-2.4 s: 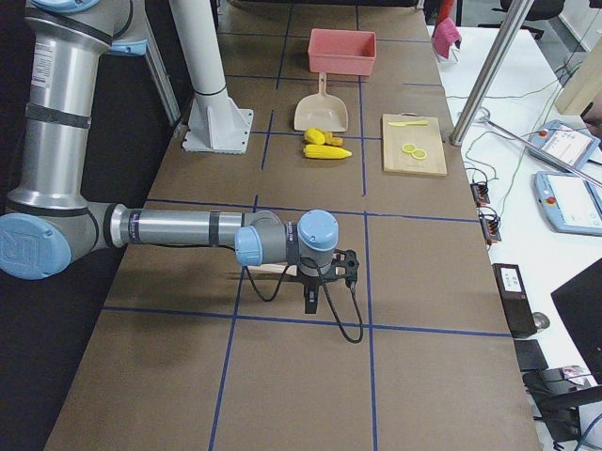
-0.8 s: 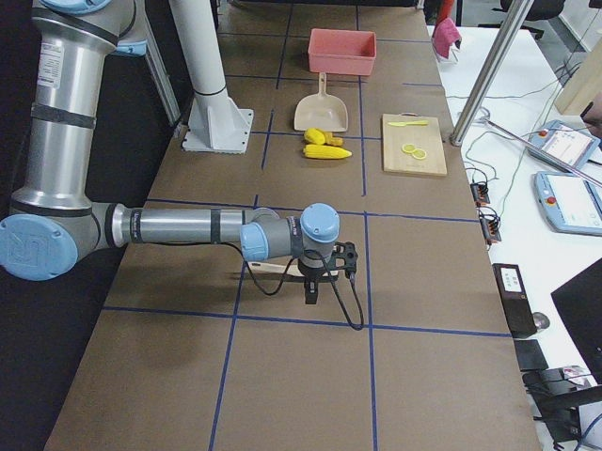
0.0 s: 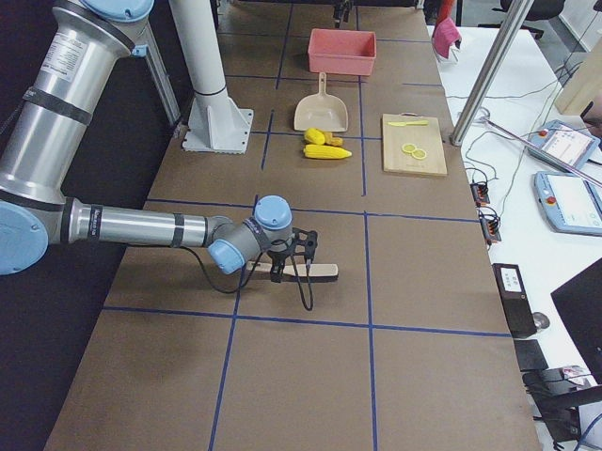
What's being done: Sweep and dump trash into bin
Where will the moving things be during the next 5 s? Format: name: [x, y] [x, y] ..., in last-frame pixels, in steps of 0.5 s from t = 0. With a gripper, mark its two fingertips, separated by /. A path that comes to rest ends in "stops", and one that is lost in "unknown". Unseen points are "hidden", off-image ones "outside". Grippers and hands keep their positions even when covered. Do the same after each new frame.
beige hand brush with black bristles: [296, 272] [296, 272] [301, 257] [307, 240] [313, 223] [317, 204] [319, 191] [319, 186] [318, 181] [316, 176] [314, 168]
robot's left gripper: [346, 24]/[339, 30] [347, 38]/[337, 43] [347, 51]/[335, 57] [341, 71]/[325, 75] [341, 79]/[322, 80] [336, 84]/[318, 84] [331, 89]/[313, 89] [331, 93]/[316, 93] [330, 93]/[323, 94] stops
robot's right gripper: [286, 251]/[281, 278] [276, 251]/[272, 276] [268, 260]/[265, 279] [270, 254]/[270, 261] [281, 219]/[281, 226] [285, 195]/[284, 201] [291, 186]/[290, 192] [289, 182]/[289, 188] [289, 178]/[289, 184] [287, 171]/[287, 177] [284, 158]/[283, 163]

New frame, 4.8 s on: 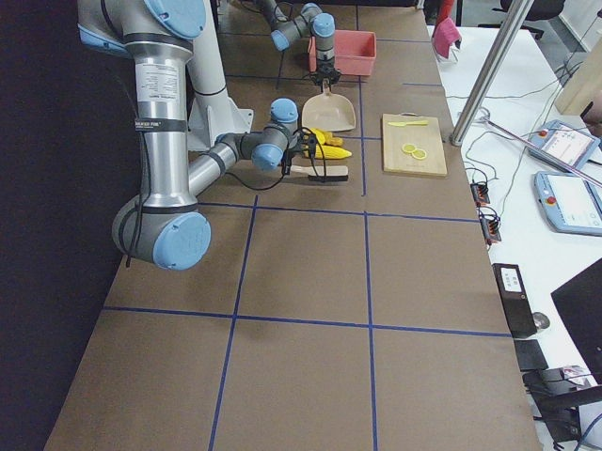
beige hand brush with black bristles: [315, 173] [313, 162] [310, 151] [309, 141] [311, 137] [314, 138] [317, 144] [321, 151] [324, 159] [326, 170] [326, 182]
beige dustpan: [328, 109] [328, 112] [327, 115] [327, 118] [327, 123] [331, 122] [337, 114] [344, 107] [353, 84] [365, 42] [366, 20]
yellow corn cob: [327, 152] [329, 148] [331, 144] [332, 140] [334, 137] [337, 131] [342, 122] [346, 114] [354, 90] [365, 47] [365, 24]
yellow lemon-shaped toy food: [314, 136] [316, 132] [318, 127] [320, 123] [321, 122] [324, 119] [328, 112] [332, 106] [340, 84] [353, 42] [354, 19]
orange-brown ginger piece: [332, 139] [335, 134] [339, 130] [341, 126] [339, 127] [341, 124] [346, 117] [352, 109] [360, 86] [372, 43] [373, 19]
robot's left gripper: [330, 94]/[324, 94] [330, 95]/[323, 96] [329, 97]/[322, 97] [329, 102]/[322, 102] [329, 107]/[323, 108] [330, 111]/[323, 112] [330, 113]/[323, 114] [332, 108]/[325, 109] [345, 80]/[339, 81] [358, 34]/[352, 35] [358, 8]/[352, 10]
robot's right gripper: [286, 165]/[286, 171] [278, 153]/[278, 158] [280, 145]/[279, 150] [283, 135]/[283, 140] [284, 130]/[283, 135] [284, 124]/[284, 129] [287, 124]/[286, 129] [291, 126]/[289, 132] [290, 151]/[288, 156] [292, 162]/[290, 167] [291, 174]/[289, 179]

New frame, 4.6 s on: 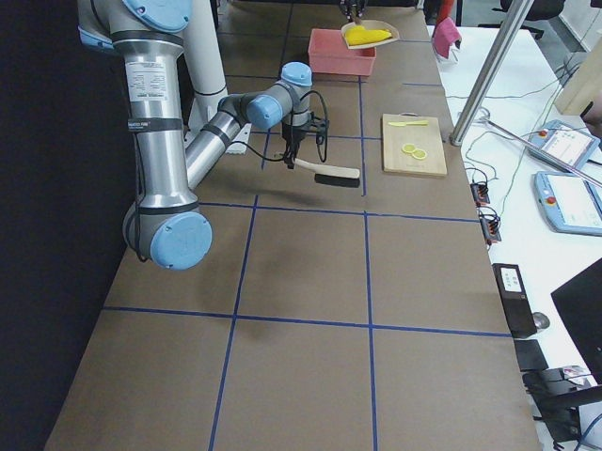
beige hand brush with black bristles: [326, 173] [326, 185] [326, 196] [326, 198] [327, 197] [327, 194] [327, 190] [327, 186] [322, 189] [313, 203] [306, 214]
beige dustpan: [368, 32] [365, 16] [363, 11] [364, 8] [365, 11] [362, 21] [347, 53] [333, 85] [325, 104] stops
yellow corn cob: [368, 37] [364, 20] [360, 20] [330, 46] [323, 50] stops
yellow lemon-shaped toy food: [356, 32] [354, 14] [354, 9] [346, 30] [337, 41] [330, 49] stops
orange-brown ginger piece: [374, 33] [373, 14] [372, 10] [361, 42] hidden hidden hidden hidden hidden hidden hidden
robot's left gripper: [358, 26]/[352, 27] [360, 4]/[354, 6] outside outside outside [375, 1]/[368, 3] [358, 50]/[351, 51] [333, 81]/[327, 81] [329, 91]/[322, 91] [349, 74]/[332, 76] [367, 38]/[349, 43]
robot's right gripper: [292, 164]/[290, 169] [291, 179]/[290, 184] [291, 188]/[290, 193] [291, 191]/[290, 196] [292, 188]/[291, 193] [293, 184]/[292, 189] [294, 178]/[292, 183] [293, 177]/[292, 182] [293, 179]/[292, 184] [285, 194]/[284, 199] [270, 219]/[269, 225]

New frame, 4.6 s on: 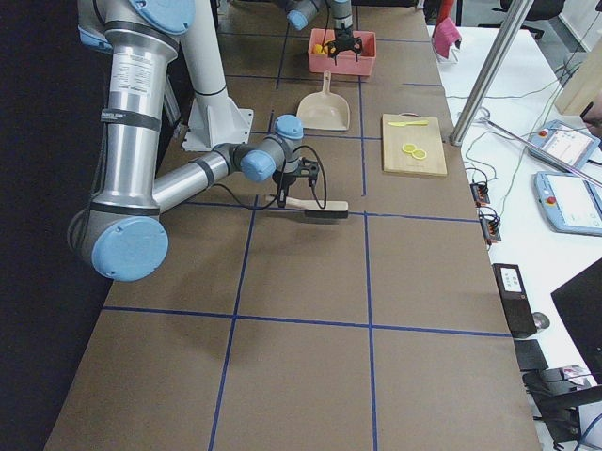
beige hand brush with black bristles: [310, 207] [305, 216] [300, 226] [297, 231] [297, 231] hidden hidden hidden hidden hidden hidden
robot's left gripper: [356, 65]/[337, 68] [368, 35]/[350, 40] [368, 31]/[351, 37] [369, 29]/[352, 35] [366, 8]/[353, 17] outside outside outside outside outside outside
robot's right gripper: [282, 200]/[281, 206] [269, 222]/[268, 228] [268, 225]/[267, 232] [276, 215]/[273, 232] [297, 213]/[290, 239] [296, 243]/[291, 272] [299, 262]/[296, 292] [312, 266]/[309, 296] [321, 268]/[318, 298] stops

